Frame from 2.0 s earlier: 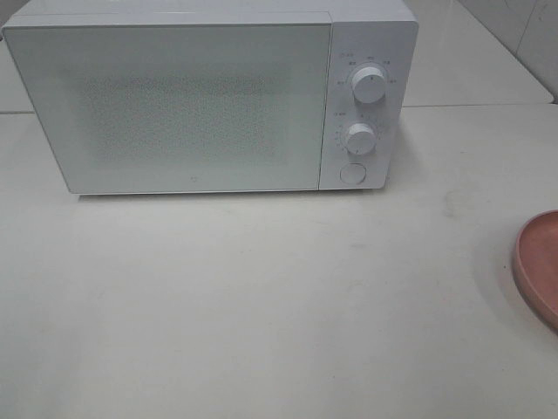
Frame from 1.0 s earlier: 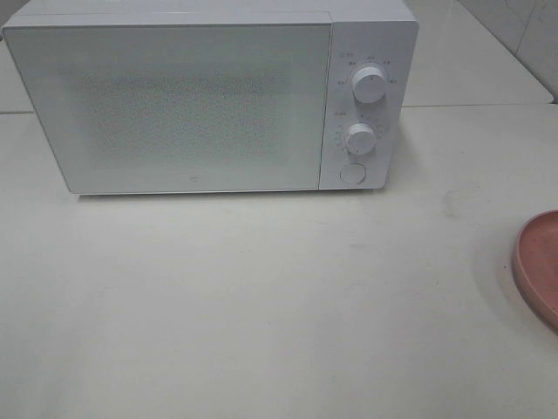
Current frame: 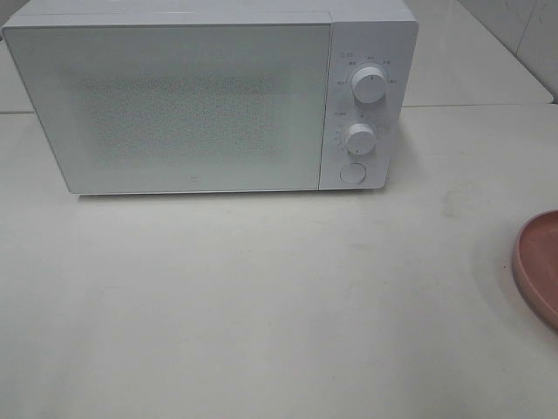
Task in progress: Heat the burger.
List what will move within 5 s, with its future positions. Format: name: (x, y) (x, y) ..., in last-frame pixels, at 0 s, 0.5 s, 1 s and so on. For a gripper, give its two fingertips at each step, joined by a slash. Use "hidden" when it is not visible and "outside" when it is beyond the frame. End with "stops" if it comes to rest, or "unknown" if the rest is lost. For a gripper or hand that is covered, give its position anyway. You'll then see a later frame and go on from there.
black robot gripper: outside outside (502, 72)/(510, 71) (424, 103)/(432, 102) (374, 161)/(381, 160) (363, 190)/(370, 192) (378, 194)/(382, 200) (382, 194)/(383, 202) (371, 185)/(372, 192) (359, 176)/(360, 183) (356, 174)/(357, 181)

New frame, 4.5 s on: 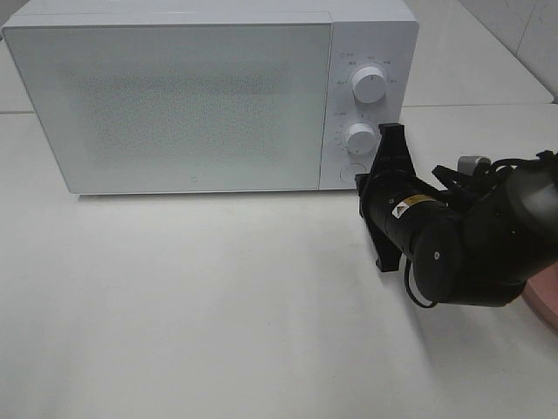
white microwave door: (178, 107) (178, 107) (178, 107) (178, 107) (158, 147) (112, 179) (93, 189) stops
black robot gripper: (359, 176)/(360, 183) (356, 174)/(357, 181) (352, 172)/(353, 179) (349, 170)/(350, 176) (349, 169)/(350, 175) (349, 167)/(350, 173) (349, 164)/(350, 171) (356, 184)/(357, 191) (361, 206)/(357, 211) (378, 267)/(371, 272) (430, 316)/(419, 321)

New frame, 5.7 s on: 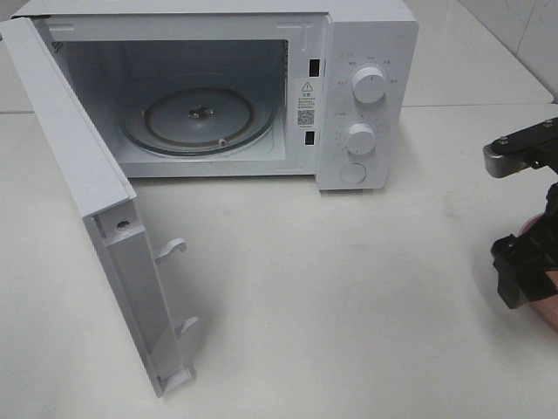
pink plate: (556, 276) (556, 276) (556, 276) (556, 276) (556, 276) hidden hidden hidden hidden (511, 234) (443, 240)
burger: hidden hidden hidden hidden hidden hidden hidden hidden hidden (506, 187) (429, 189)
black robot gripper: (539, 279)/(512, 306) (545, 281)/(516, 311) (545, 284)/(521, 311) (546, 286)/(526, 311) (548, 287)/(533, 309) (553, 284)/(545, 305) (556, 281)/(556, 300) (556, 281)/(556, 300) (549, 279)/(547, 297) (516, 276)/(510, 295) (465, 280)/(461, 299)

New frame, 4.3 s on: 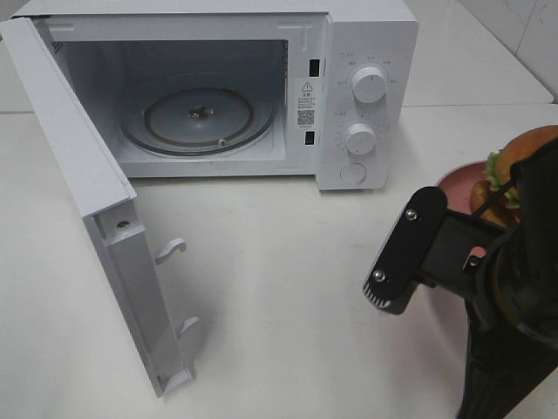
pink plate: (538, 232) (470, 238) (402, 243) (364, 233) (334, 219) (308, 209) (301, 213) (288, 212) (256, 190) (228, 169) (213, 156)
burger: (537, 186) (460, 188) (383, 190) (340, 183) (305, 173) (277, 167) (272, 176) (262, 178) (234, 155) (208, 138) (192, 127)
black robot gripper: (536, 275)/(530, 294) (485, 279)/(481, 297) (434, 282)/(432, 301) (407, 268)/(406, 287) (387, 249)/(386, 269) (370, 234)/(370, 254) (370, 234)/(369, 253) (361, 229)/(360, 247) (318, 201)/(319, 219) (278, 175)/(280, 192) (252, 161)/(255, 177)

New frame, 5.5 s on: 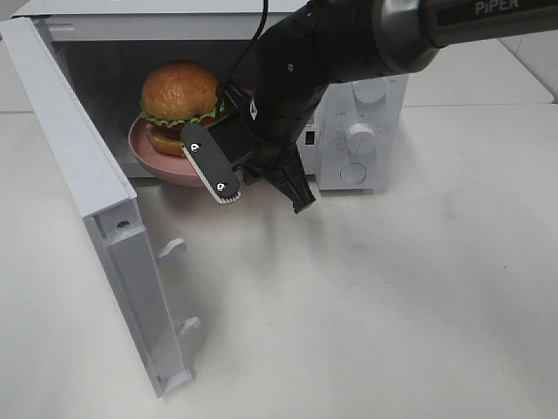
pink plate: (201, 137) (200, 128) (199, 120) (199, 114) stops
burger: (182, 109) (181, 99) (180, 89) (180, 83) stops
black robot gripper: (240, 142)/(242, 157) (235, 137)/(238, 151) (230, 131)/(233, 145) (228, 125)/(231, 146) (230, 120)/(234, 156) (248, 120)/(256, 170) (282, 132)/(289, 184) (339, 163)/(353, 212) (409, 205)/(437, 248) (459, 237)/(499, 274) outside

